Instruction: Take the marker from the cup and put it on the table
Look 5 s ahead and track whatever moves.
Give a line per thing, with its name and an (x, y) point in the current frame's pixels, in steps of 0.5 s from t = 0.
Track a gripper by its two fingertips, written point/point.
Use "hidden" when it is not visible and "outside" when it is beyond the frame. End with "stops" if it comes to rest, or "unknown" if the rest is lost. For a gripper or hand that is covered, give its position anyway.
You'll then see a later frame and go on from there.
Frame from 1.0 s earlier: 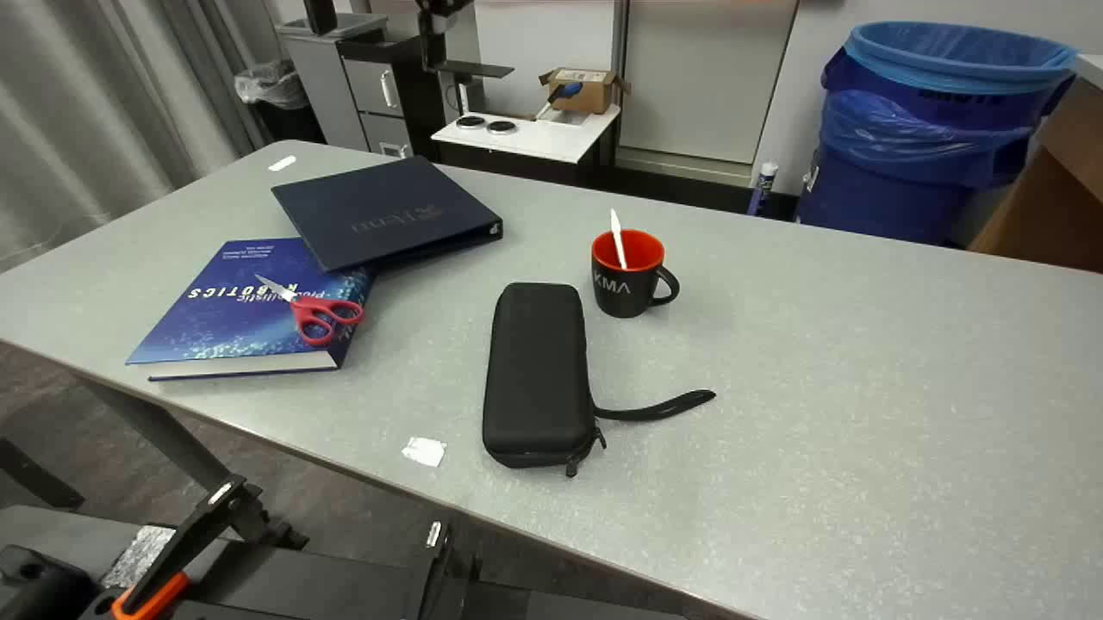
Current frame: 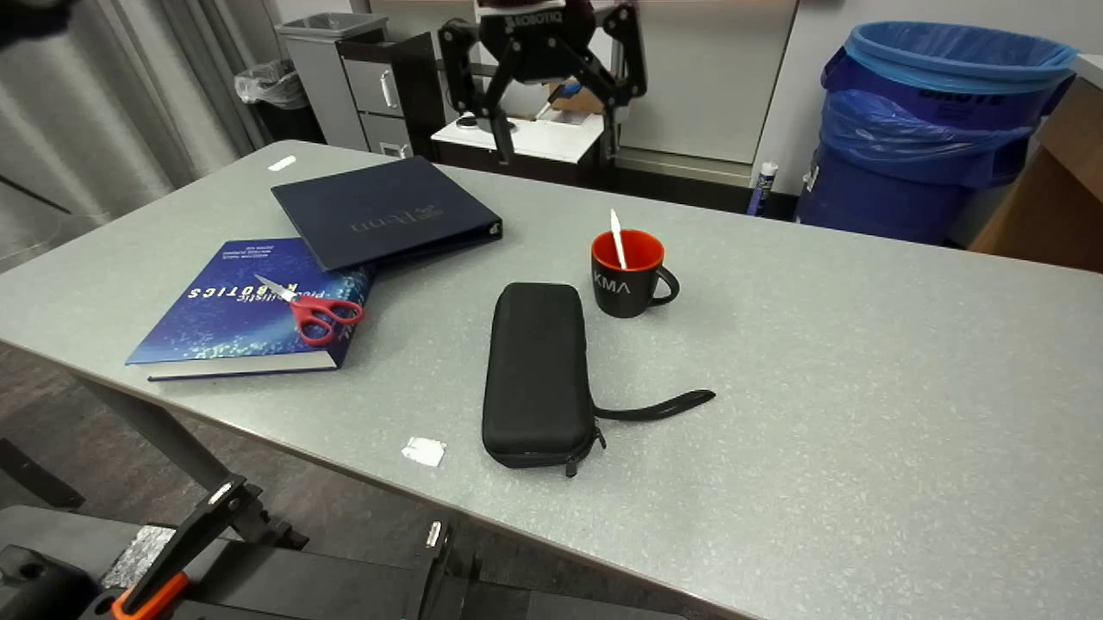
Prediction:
white marker: (622, 257) (622, 257) (622, 257) (622, 257) (622, 257) (622, 257) (621, 250) (619, 242) (597, 235) (575, 227) (562, 222)
robot gripper: (507, 162)/(610, 157) (526, 153)/(628, 148) (579, 171)/(665, 165) (590, 198)/(667, 198) (586, 205)/(662, 203) (576, 226)/(647, 224) (594, 226)/(637, 225) (610, 223)/(626, 223) (589, 212)/(605, 212) (568, 201)/(583, 201) (555, 195)/(570, 195)

